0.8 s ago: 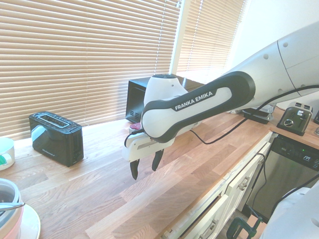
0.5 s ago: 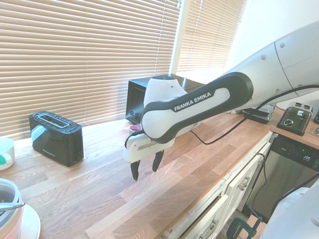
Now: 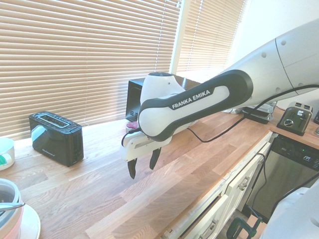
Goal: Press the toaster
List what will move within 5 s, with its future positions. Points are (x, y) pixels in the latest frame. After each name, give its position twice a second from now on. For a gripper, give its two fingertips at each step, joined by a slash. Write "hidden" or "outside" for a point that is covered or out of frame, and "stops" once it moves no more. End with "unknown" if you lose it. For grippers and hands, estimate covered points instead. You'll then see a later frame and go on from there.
robot gripper: (133, 179)/(152, 169) (117, 159)/(135, 150) (101, 146)/(117, 136) (87, 141)/(101, 129) (75, 134)/(90, 122) (70, 129)/(86, 119) (70, 128)/(82, 121) (74, 128)/(79, 126) (78, 130)/(79, 129) (79, 135)/(80, 134) (79, 143)/(80, 141)

